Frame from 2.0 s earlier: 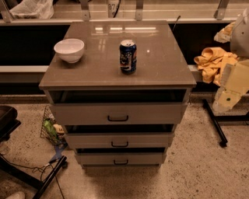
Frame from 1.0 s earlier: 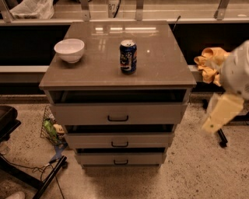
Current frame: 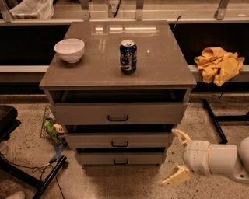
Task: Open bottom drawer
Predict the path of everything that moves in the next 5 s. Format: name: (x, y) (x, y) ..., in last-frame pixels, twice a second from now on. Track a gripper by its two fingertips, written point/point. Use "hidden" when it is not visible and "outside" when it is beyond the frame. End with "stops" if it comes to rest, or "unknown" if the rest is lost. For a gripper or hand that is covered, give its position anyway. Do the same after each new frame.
robot gripper with yellow fingers: (172, 130)/(160, 185) (171, 129)/(156, 178) (171, 128)/(152, 171) (168, 133)/(151, 176) (167, 142)/(150, 182) (163, 148)/(148, 186) (154, 150)/(141, 186) (154, 150)/(141, 186) (154, 152)/(141, 185) (154, 154)/(140, 184) (150, 152)/(136, 181)

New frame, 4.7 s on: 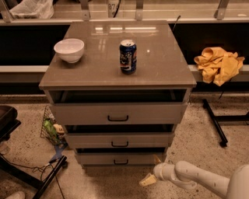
gray drawer with black handle: (121, 157) (121, 157) (121, 157) (121, 157) (121, 158) (121, 160) (120, 161) (120, 162) (120, 163) stops
robot gripper with yellow fingers: (153, 155)/(139, 184) (149, 151)/(135, 179) (146, 149)/(131, 175) (143, 148)/(129, 172) (139, 151)/(131, 165) (136, 154)/(133, 161) (135, 158)/(132, 165) (135, 161)/(132, 168) (135, 162)/(133, 169) stops

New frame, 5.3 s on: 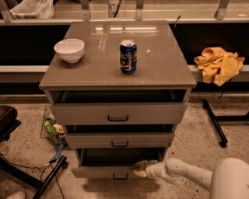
gray drawer with black handle: (121, 164) (121, 167) (121, 168) stops
robot gripper with yellow fingers: (135, 164)/(133, 170) (136, 170)/(134, 177) (137, 172)/(134, 179) (140, 180)/(139, 183) (140, 188)/(139, 191) (138, 185)/(138, 189) (137, 166)/(136, 169) (137, 157)/(136, 160) (132, 161)/(132, 164) (128, 165)/(127, 168) (126, 167)/(126, 170)

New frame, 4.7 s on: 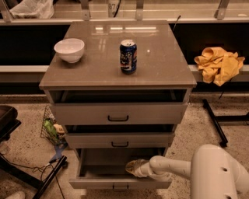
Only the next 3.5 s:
gray drawer with black handle: (121, 169) (121, 169) (120, 172) (120, 175) (120, 177) stops
robot gripper with yellow fingers: (126, 166)/(126, 169) (126, 168)/(126, 170) (127, 172)/(126, 175) (128, 178)/(127, 181) (129, 184)/(129, 188) (130, 188)/(130, 191) (129, 187)/(129, 192) (131, 182)/(127, 195)

